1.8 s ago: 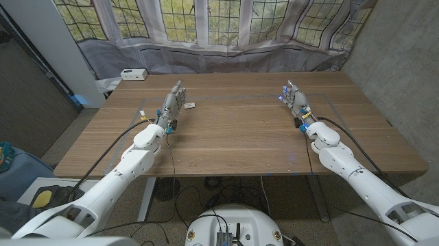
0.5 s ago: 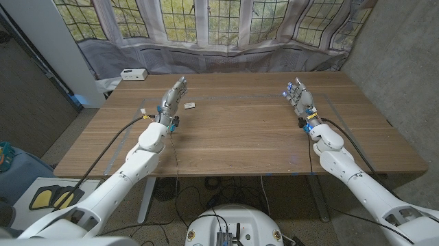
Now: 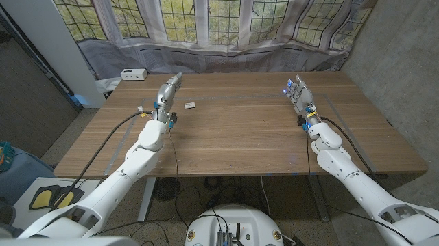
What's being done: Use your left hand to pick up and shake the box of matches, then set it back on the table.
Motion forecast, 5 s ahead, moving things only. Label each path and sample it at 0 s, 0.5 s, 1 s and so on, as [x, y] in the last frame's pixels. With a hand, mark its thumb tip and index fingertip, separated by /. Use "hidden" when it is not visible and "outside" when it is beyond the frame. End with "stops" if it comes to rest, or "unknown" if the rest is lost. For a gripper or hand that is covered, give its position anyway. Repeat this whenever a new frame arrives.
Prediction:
left robot hand: [180, 73]/[181, 76] [172, 70]/[171, 71] [167, 68]/[163, 68] [171, 71]/[165, 68] [175, 74]/[167, 68] [178, 78]/[168, 69] [178, 82]/[169, 70] [178, 87]/[171, 72] [178, 90]/[173, 76] [178, 92]/[174, 80] [178, 95]/[176, 83]

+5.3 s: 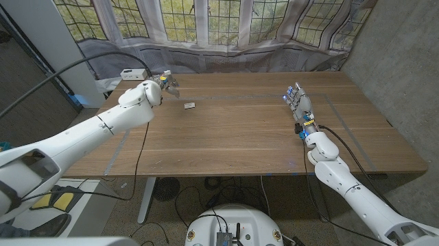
left robot hand: [178, 96]/[178, 85] [178, 98]/[180, 87] [179, 99]/[182, 89] [182, 101]/[184, 92] [183, 102]/[185, 94] [185, 105]/[187, 96] [186, 107]/[188, 99] stops

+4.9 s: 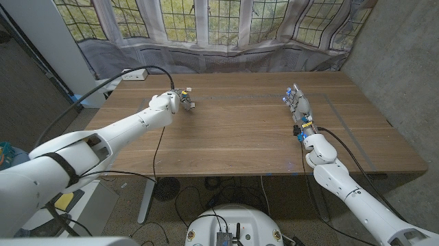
small white matchbox: [189, 105] [189, 105] [190, 105] [190, 106] [190, 107] [189, 105] [188, 101] [187, 96] [187, 90] [185, 82] [176, 77]
left robot hand: [188, 109]/[189, 102] [188, 109]/[189, 103] [188, 109]/[190, 103] [188, 109]/[190, 103] [187, 110]/[190, 104] [185, 108]/[188, 102] [184, 104]/[187, 98] [184, 99]/[187, 92] [183, 93]/[186, 85] [182, 86]/[184, 78] [174, 82]/[175, 73]

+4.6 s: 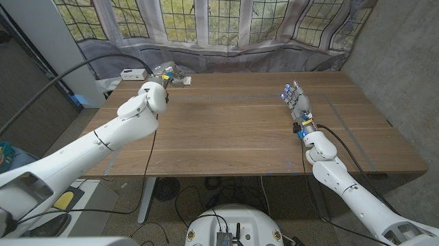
small white matchbox: [185, 81] [174, 76] [163, 71] [152, 66] [128, 69] [105, 72] [114, 62] [174, 48] [214, 66] [195, 64] [138, 54]
left robot hand: [182, 85]/[184, 77] [172, 81]/[172, 72] [161, 77]/[161, 68] [151, 73]/[150, 64] [131, 76]/[127, 68] [111, 78]/[104, 72] [120, 70]/[112, 62] [174, 57]/[170, 45] [210, 72]/[213, 60] [193, 70]/[193, 58] [142, 62]/[133, 50]

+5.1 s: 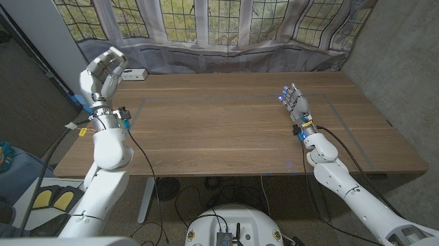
small white matchbox: [117, 55] [98, 61] [117, 52] [178, 53] [207, 71] [206, 73] [207, 82] [209, 93] [209, 101] [210, 107] [211, 113]
left robot hand: [123, 64]/[112, 53] [106, 69]/[95, 61] [123, 61]/[114, 51] [177, 61]/[175, 49] [204, 77]/[206, 65] [203, 79]/[206, 68] [204, 87]/[208, 76] [206, 96]/[209, 88] [207, 104]/[210, 97] [207, 110]/[211, 103] [208, 116]/[211, 109]

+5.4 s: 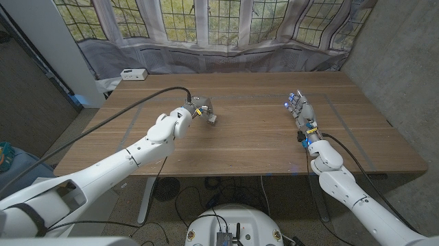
left robot hand: [209, 120]/[212, 113] [209, 123]/[213, 116] [209, 125]/[213, 119] [210, 126]/[214, 120] [210, 126]/[214, 119] [210, 126]/[215, 118] [209, 126]/[214, 117] [210, 123]/[212, 113] [212, 114]/[208, 104] [212, 103]/[203, 93] [206, 94]/[198, 89]

